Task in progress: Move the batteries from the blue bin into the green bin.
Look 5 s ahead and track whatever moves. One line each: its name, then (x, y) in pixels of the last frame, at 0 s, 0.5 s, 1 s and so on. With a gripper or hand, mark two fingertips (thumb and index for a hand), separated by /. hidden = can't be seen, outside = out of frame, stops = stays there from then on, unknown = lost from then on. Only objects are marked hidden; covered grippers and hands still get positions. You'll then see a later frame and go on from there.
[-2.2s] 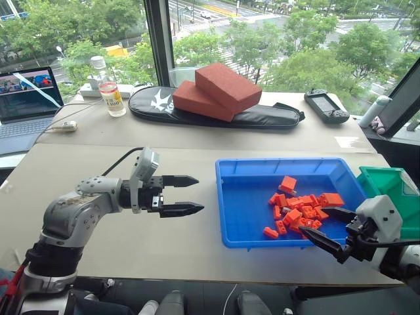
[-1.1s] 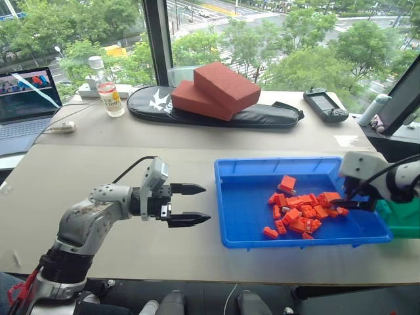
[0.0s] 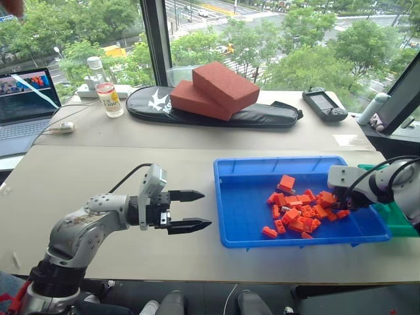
silver battery: hidden hidden hidden (330, 199) (338, 184) (348, 164) (368, 155) (402, 173) hidden hidden hidden
large red toy brick: (327, 199) (330, 208) (336, 219) (343, 230) (343, 230) (343, 230) (342, 230) (338, 228) (339, 228) (343, 230) (343, 230)
right gripper: (330, 207)/(335, 194) (324, 204)/(333, 191) (316, 202)/(332, 187) (309, 199)/(331, 184) (324, 188)/(338, 175) (341, 173)/(346, 161) (366, 166)/(365, 155) (382, 169)/(393, 158) (328, 181)/(347, 162) (285, 223)/(298, 200) (284, 226)/(296, 207)
human hand on the left: (1, 8)/(18, 16) outside outside (1, 62)/(26, 73) outside outside outside outside outside outside outside

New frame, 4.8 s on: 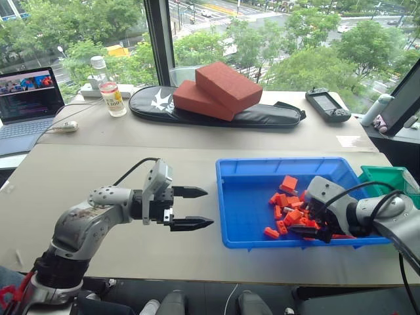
small red toy brick: (293, 217) (279, 213) (262, 209) (245, 204) (248, 206) stops
right gripper: (287, 228)/(300, 207) (274, 222)/(285, 205) (257, 216)/(266, 200) (240, 210)/(247, 196) (277, 218)/(289, 199) (293, 228)/(306, 207) (289, 233)/(299, 212) (291, 224)/(296, 212) (291, 222)/(297, 215) (291, 220)/(297, 213) (292, 218)/(299, 209)

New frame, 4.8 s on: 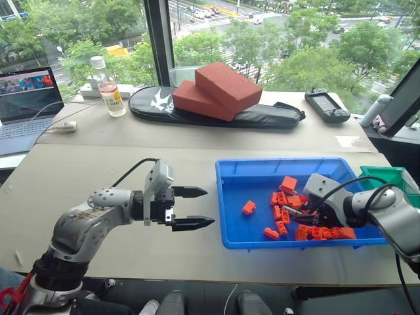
silver battery: (291, 211) (291, 211) (296, 203) (355, 200) (391, 212) hidden hidden hidden hidden hidden hidden
stepped red toy brick: (287, 184) (287, 184) (287, 184) (287, 184) (287, 184) (287, 184) (285, 184) (291, 168) (296, 152) (268, 161) (240, 193)
right gripper: (293, 219)/(299, 209) (292, 217)/(297, 209) (296, 207)/(300, 202) (357, 177)/(365, 169) (386, 156)/(399, 148) (298, 167)/(325, 162) (274, 177)/(298, 173) (280, 165)/(302, 160) (285, 152)/(306, 147) (264, 160)/(284, 151) (271, 172)/(293, 163)
human hand on the left: outside outside outside (33, 139)/(45, 132) (27, 136)/(33, 136) outside outside outside outside (31, 138)/(42, 128) outside

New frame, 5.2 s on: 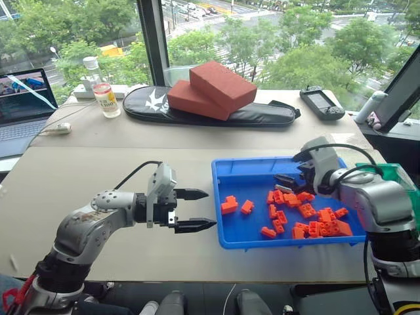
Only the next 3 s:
silver battery: (284, 189) (284, 189) (283, 188) (307, 152) hidden hidden hidden
right gripper: (274, 177)/(297, 167) (271, 186)/(293, 177) (275, 189)/(287, 184) (302, 154)/(312, 148) (365, 160)/(382, 149) (378, 150)/(396, 143) (295, 196)/(311, 177)

